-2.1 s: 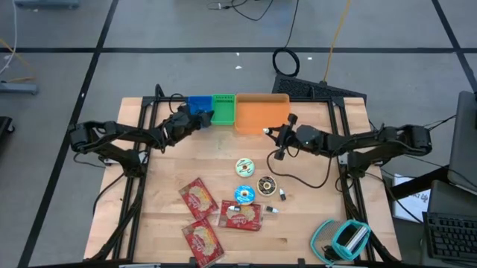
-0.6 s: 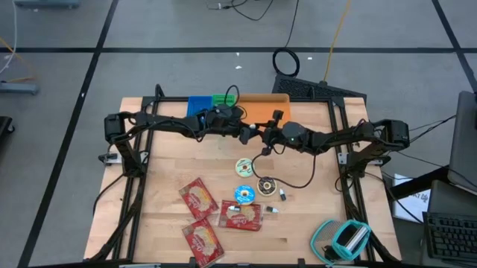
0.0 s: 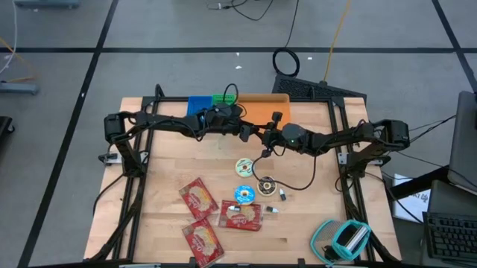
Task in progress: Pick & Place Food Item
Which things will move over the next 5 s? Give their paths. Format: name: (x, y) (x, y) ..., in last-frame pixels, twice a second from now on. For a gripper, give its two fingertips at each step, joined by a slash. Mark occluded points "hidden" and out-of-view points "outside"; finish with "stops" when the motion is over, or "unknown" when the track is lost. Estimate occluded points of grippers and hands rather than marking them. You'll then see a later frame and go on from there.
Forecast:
small black bottle with white cap: (254, 127) (254, 127) (239, 116) (214, 111) (203, 114) (203, 114) hidden hidden hidden hidden hidden
robot's left gripper: (254, 125)/(259, 129) (255, 125)/(257, 127) (243, 113)/(244, 115) (205, 108)/(208, 109) (196, 113)/(198, 114) (198, 115)/(201, 116) (199, 114)/(203, 115) (198, 109)/(207, 111) (202, 98)/(211, 103) (206, 101)/(215, 107) (209, 105)/(218, 111)
robot's right gripper: (252, 129)/(253, 125) (252, 130)/(254, 125) (261, 127)/(266, 118) (279, 121)/(285, 113) (281, 118)/(287, 111) (281, 118)/(287, 111) (281, 119)/(287, 111) (279, 121)/(285, 113) (271, 162)/(271, 152) (280, 195)/(281, 186) (278, 203)/(279, 195)

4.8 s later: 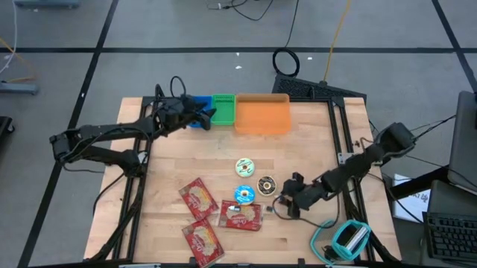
small black bottle with white cap: (282, 194) (280, 197) (279, 197) (276, 177) (261, 149) (258, 140) (257, 138) (257, 138) (246, 127) (238, 118) hidden
robot's left gripper: (208, 103)/(216, 109) (210, 105)/(218, 111) (210, 105)/(218, 111) (214, 108)/(221, 116) (239, 133)/(241, 143) (252, 137)/(255, 143) (261, 135)/(264, 141) (262, 137)/(262, 138) (254, 125)/(255, 126) (229, 109)/(230, 111) (204, 104)/(206, 105)
robot's right gripper: (278, 203)/(280, 194) (280, 203)/(280, 194) (280, 199)/(281, 196) (275, 179)/(276, 175) (258, 150)/(259, 147) (256, 140)/(257, 137) (256, 139)/(257, 136) (256, 139)/(257, 136) (263, 134)/(267, 128) (274, 132)/(278, 125) (276, 131)/(279, 125)

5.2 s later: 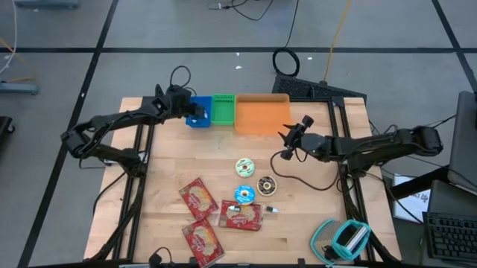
robot's right gripper: (279, 130)/(283, 125) (290, 130)/(293, 125) (297, 131)/(299, 126) (297, 131)/(299, 126) (297, 131)/(300, 126) (297, 130)/(300, 125) (294, 137)/(295, 132) (280, 171)/(279, 160) (270, 196)/(270, 184) (272, 217)/(272, 207) (272, 215)/(272, 209)

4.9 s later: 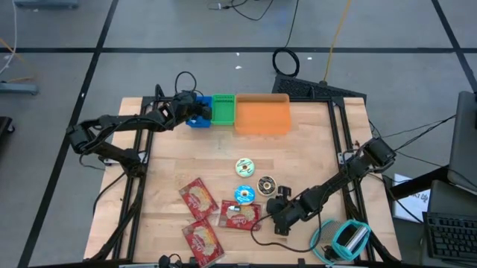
small black bottle with white cap: (272, 210) hidden hidden (264, 161) (255, 150) (256, 147) (256, 148) (256, 148) (256, 145) (246, 130) hidden
robot's left gripper: (203, 101)/(209, 103) (205, 103)/(211, 105) (218, 118)/(222, 121) (235, 136)/(237, 142) (242, 145)/(244, 153) (255, 149)/(257, 157) (260, 148)/(262, 155) (259, 148)/(261, 151) (259, 143)/(260, 145) (253, 129)/(254, 130) (216, 108)/(218, 110)
robot's right gripper: (271, 216)/(272, 208) (273, 212)/(273, 209) (273, 192)/(274, 189) (264, 161)/(265, 157) (254, 149)/(255, 146) (253, 148)/(254, 145) (255, 148)/(255, 145) (256, 151)/(257, 148) (255, 154)/(258, 148) (259, 156)/(262, 149) (270, 158)/(273, 152)

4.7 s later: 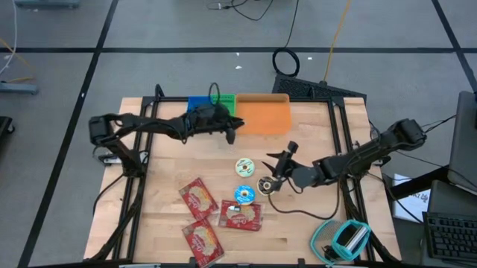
small black bottle with white cap: (240, 122) hidden hidden hidden hidden hidden (203, 118) stops
chocolate sprinkled donut: (267, 185) (267, 185) (267, 185) (267, 185) (267, 185) (267, 185) (267, 185) (267, 182) (267, 179) (258, 157) (256, 152)
robot's left gripper: (243, 119)/(244, 121) (205, 110)/(207, 111) (199, 110)/(202, 111) (200, 115)/(203, 116) (199, 114)/(208, 117) (220, 123)/(226, 130) (225, 136)/(229, 145) (224, 136)/(229, 145) (225, 136)/(230, 143) (241, 145)/(245, 152) (253, 147)/(257, 155)
robot's right gripper: (263, 161)/(266, 155) (272, 151)/(276, 144) (269, 148)/(270, 141) (268, 149)/(269, 142) (267, 154)/(268, 148) (267, 171)/(266, 164) (264, 182)/(265, 172) (267, 186)/(267, 176) (265, 173)/(265, 172) (258, 151)/(258, 150) (257, 147)/(258, 145)

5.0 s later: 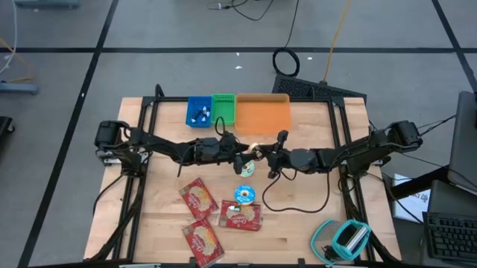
chocolate sprinkled donut: (256, 152) (254, 146) (246, 132) (231, 106) (228, 108) (227, 111) stops
robot's left gripper: (253, 147)/(257, 155) (253, 145)/(255, 148) (245, 123)/(246, 124) (228, 105)/(229, 106) (225, 110)/(225, 110) (225, 110)/(227, 111) (222, 109)/(227, 111) (221, 107)/(228, 110) (223, 110)/(231, 115) stops
robot's right gripper: (257, 147)/(258, 145) (257, 146)/(258, 144) (257, 147)/(259, 141) (263, 135)/(267, 127) (268, 128)/(272, 121) stops

